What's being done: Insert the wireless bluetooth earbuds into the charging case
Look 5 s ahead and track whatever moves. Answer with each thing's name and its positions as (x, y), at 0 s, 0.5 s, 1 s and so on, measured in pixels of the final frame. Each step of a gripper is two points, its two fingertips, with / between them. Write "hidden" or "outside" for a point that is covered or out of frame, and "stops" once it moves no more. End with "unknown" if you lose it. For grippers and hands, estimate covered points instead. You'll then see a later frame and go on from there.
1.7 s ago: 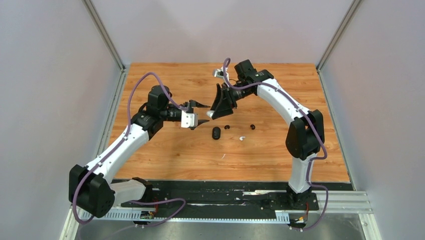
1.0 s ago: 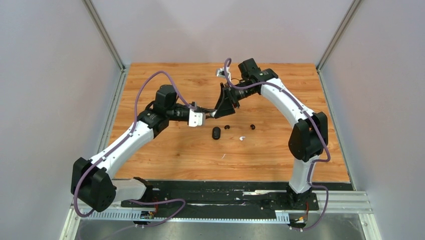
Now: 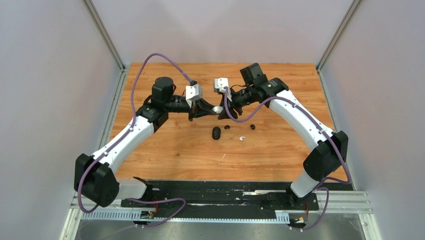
robot's left gripper: (216, 111)/(216, 111) (216, 112)/(216, 112) (216, 113)/(216, 113) (215, 112)/(215, 112) (215, 112)/(215, 112) (204, 98)/(208, 115) (213, 82)/(215, 93) (214, 99)/(216, 106) (213, 101)/(215, 106) (215, 103)/(215, 105) (215, 104)/(215, 106)
robot's right gripper: (218, 118)/(218, 112) (218, 118)/(218, 110) (219, 115)/(220, 106) (220, 112)/(220, 109) (221, 109)/(221, 107) (220, 104)/(220, 103) (218, 104)/(219, 103) (216, 107)/(216, 105) (215, 106)/(215, 104) (215, 106)/(216, 104) (216, 111)/(218, 106)

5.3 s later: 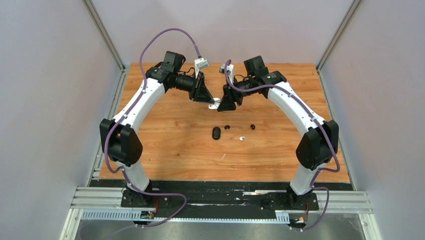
white charging case: (214, 104) (214, 104) (212, 103) (209, 105) (204, 103) (205, 104) (208, 107) (212, 111) (210, 112) (203, 107) (199, 108)
white earbud: (242, 139) (242, 139) (242, 139) (242, 139) hidden hidden (224, 109) (211, 116) (210, 117) (227, 129) (229, 138)
robot's left gripper: (214, 100)/(215, 102) (213, 100)/(214, 101) (211, 99)/(212, 100) (207, 102)/(208, 102) (202, 100)/(204, 100) (202, 100)/(203, 100) (207, 104)/(208, 104) (212, 107)/(212, 107) (211, 108)/(211, 108) (201, 104)/(202, 104) (196, 105)/(198, 105)
robot's right gripper: (218, 110)/(220, 105) (219, 110)/(222, 104) (235, 123)/(237, 115) (241, 137)/(241, 131) (241, 142)/(241, 137) (237, 139)/(236, 137) (225, 109)/(224, 108) (212, 117)/(211, 115) (209, 119)/(208, 118) (228, 131)/(227, 130) (230, 141)/(229, 142)

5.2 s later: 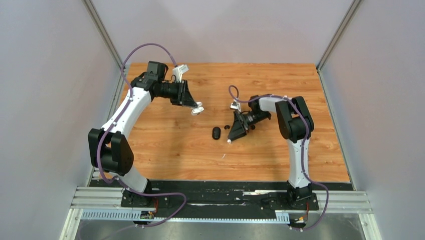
white charging case: (197, 109) (194, 106) (189, 103) (186, 101) stops
robot's left gripper: (196, 106)/(197, 106) (195, 104)/(197, 104) (184, 96)/(186, 96) (182, 100)/(184, 100) stops
robot's right gripper: (228, 137)/(230, 140) (231, 117)/(240, 106) (223, 142)/(224, 136) (218, 151)/(218, 146) (217, 151)/(216, 145) (215, 149)/(215, 144) (213, 148)/(213, 143) (214, 148)/(213, 142) (217, 149)/(213, 142) (215, 145)/(212, 141) (217, 148)/(214, 145)

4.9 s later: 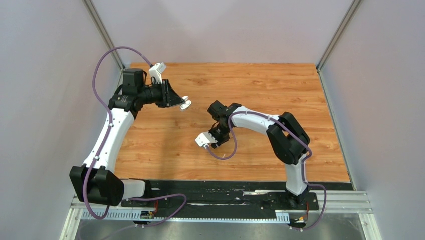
white charging case: (185, 103) (186, 104) (194, 103) (202, 101) (204, 100) (206, 99) (206, 97) stops
white earbud: hidden hidden hidden (206, 102) (203, 101) (201, 100) (202, 100) (203, 100) (202, 98) (202, 97) (199, 127)
robot's left gripper: (182, 101)/(184, 101) (182, 101)/(184, 101) (184, 104)/(186, 104) (198, 99)/(199, 98) (203, 97)/(204, 96) (205, 97)/(206, 96) (205, 95)/(206, 94) stops
robot's right gripper: (216, 147)/(214, 144) (216, 147)/(215, 146) (212, 122)/(212, 122) (208, 102)/(208, 102) (205, 101)/(205, 100) (203, 101)/(203, 101) (203, 102)/(203, 101) (203, 101)/(204, 101) (204, 99)/(204, 98) stops

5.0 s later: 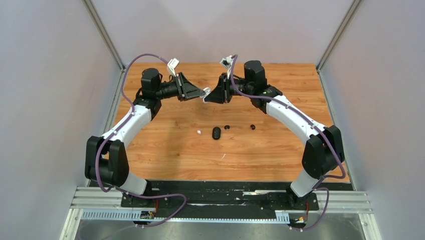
white charging case: (206, 94) (191, 95) (171, 99) (154, 105) (154, 108) (156, 107) (158, 105) (163, 102) (169, 98) (178, 99) (191, 104)
white earbud: (199, 132) (187, 119) (183, 114) (183, 114) hidden hidden hidden hidden (244, 142) stops
robot's left gripper: (204, 93)/(205, 92) (193, 96)/(195, 95) (162, 95)/(165, 95) (148, 104)/(151, 103) (150, 107)/(152, 106) (151, 104)/(153, 103) (153, 104)/(156, 102) (161, 104)/(163, 103) (165, 96)/(168, 95) (178, 95)/(181, 95) (188, 101)/(190, 102)
robot's right gripper: (205, 99)/(206, 98) (208, 104)/(209, 101) (204, 110)/(205, 105) (185, 111)/(185, 104) (182, 117)/(183, 112) (184, 112)/(184, 111) (198, 109)/(199, 109) (242, 133)/(243, 133) (244, 130)/(251, 136) (251, 127)/(253, 117) (249, 135)/(246, 129)

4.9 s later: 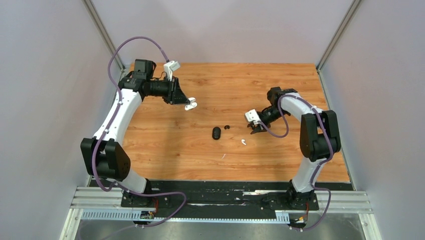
white charging case: (191, 104) (191, 104) (191, 103) (190, 103) (190, 103) (193, 103) (202, 102) (204, 103) (203, 103) stops
robot's left gripper: (188, 101)/(190, 102) (189, 101)/(190, 102) (189, 100)/(190, 101) (188, 100)/(190, 101) (188, 102)/(190, 102) (186, 100)/(188, 100) (199, 100)/(201, 99) stops
robot's right gripper: (250, 134)/(247, 128) (247, 138)/(244, 134) (247, 142)/(243, 137) (245, 143)/(241, 138) (243, 143)/(241, 141) (238, 128)/(237, 126) (213, 114)/(213, 111) (201, 105)/(201, 103) stops

